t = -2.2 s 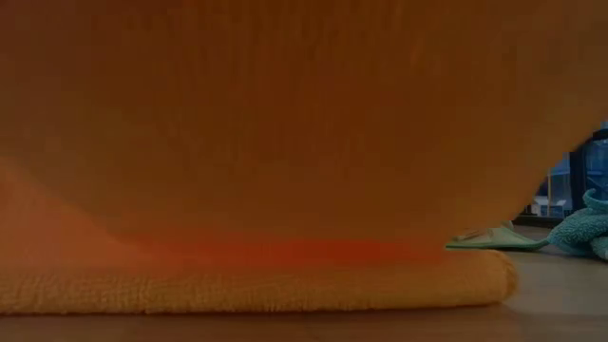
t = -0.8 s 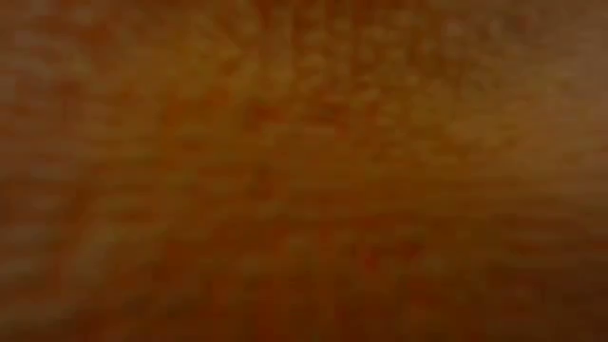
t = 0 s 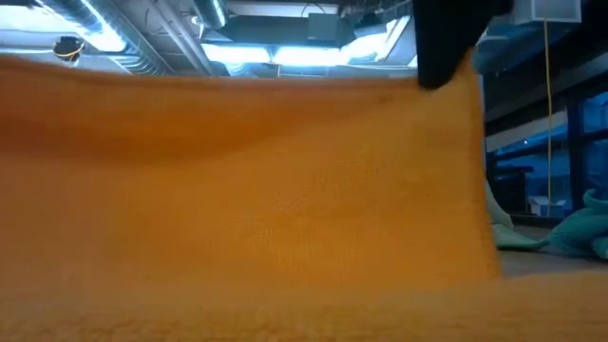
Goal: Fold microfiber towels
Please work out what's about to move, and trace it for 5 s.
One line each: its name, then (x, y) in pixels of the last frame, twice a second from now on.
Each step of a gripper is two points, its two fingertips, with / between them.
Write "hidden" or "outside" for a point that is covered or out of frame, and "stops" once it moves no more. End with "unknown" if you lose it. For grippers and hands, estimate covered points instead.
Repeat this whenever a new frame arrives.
orange microfiber towel: (247, 219) (257, 247) (247, 276) stops
robot's left gripper: outside outside outside outside (19, 150)/(11, 150) (26, 148)/(19, 147) (36, 149)/(30, 148) (37, 148)/(29, 147) (28, 153)/(4, 151) stops
robot's right gripper: (432, 87)/(432, 88) (381, 110)/(382, 111) (366, 118)/(374, 120) (373, 119)/(377, 120) (378, 74)/(378, 74) (455, 93)/(456, 88) (377, 6)/(377, 16) (361, 12)/(361, 24) (362, 47)/(363, 71) (377, 84)/(382, 118) (386, 178)/(395, 203)

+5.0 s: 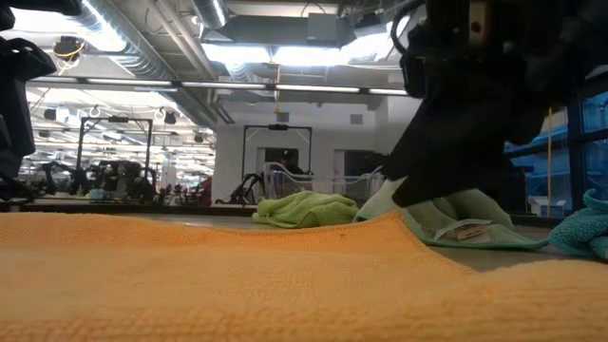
orange microfiber towel: (247, 277) (249, 276) (249, 276) (253, 268) (251, 247) (247, 244) (244, 271) (239, 283) stops
robot's left gripper: (24, 153)/outside (27, 152)/(3, 149) (15, 153)/outside (19, 152)/outside (30, 150)/(10, 142) (47, 148)/(27, 138) (42, 140)/(21, 124) outside outside outside outside
robot's right gripper: (386, 178)/(395, 203) (341, 207)/(352, 227) (365, 230)/(370, 238) (347, 210)/(348, 211) (390, 149)/(389, 150) (450, 166)/(449, 168) (476, 255)/(475, 256) (498, 290)/(497, 291) stops

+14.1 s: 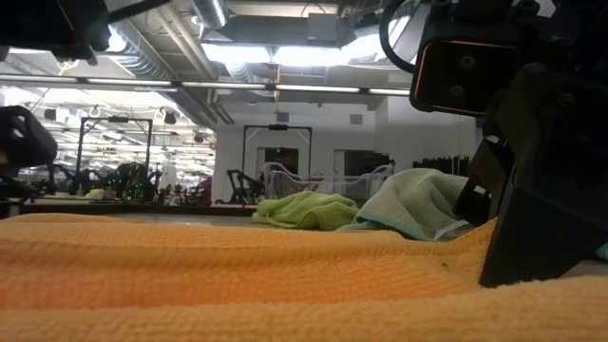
orange microfiber towel: (237, 285) (237, 285) (237, 285) (237, 285) (252, 276) (248, 263) (242, 249) (242, 242) (249, 245) (257, 247) (264, 247)
robot's left gripper: outside outside outside outside outside outside outside outside outside outside (7, 141)/(7, 141)
robot's right gripper: (508, 305)/(505, 306) (508, 305)/(505, 306) (508, 305)/(506, 306) (507, 296)/(505, 298) (430, 194)/(429, 197) (374, 160)/(375, 161) (372, 179)/(373, 180) (366, 180)/(367, 181) (369, 183)/(370, 184) (372, 159)/(373, 159) (375, 155)/(376, 155)

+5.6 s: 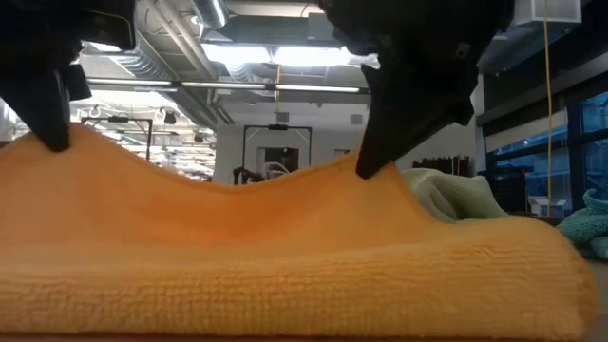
orange microfiber towel: (266, 255) (268, 263) (270, 272) (271, 274) (271, 274) (271, 274) (238, 267) (161, 255) (144, 255) (152, 258) (160, 262)
robot's left gripper: (61, 150)/(61, 150) (44, 193)/(38, 190) (29, 197)/(17, 192) outside outside (75, 163)/(54, 153) (42, 260)/(24, 259) outside outside outside (33, 41)/outside
robot's right gripper: (364, 177)/(365, 177) (382, 203)/(384, 203) (377, 207)/(388, 205) (354, 125)/(361, 134) (495, 10)/(447, 59) (328, 235)/(345, 232) (338, 274)/(351, 264) (274, 247)/(286, 239) (238, 228)/(248, 226) (199, 84)/(207, 105) (135, 210)/(172, 218)

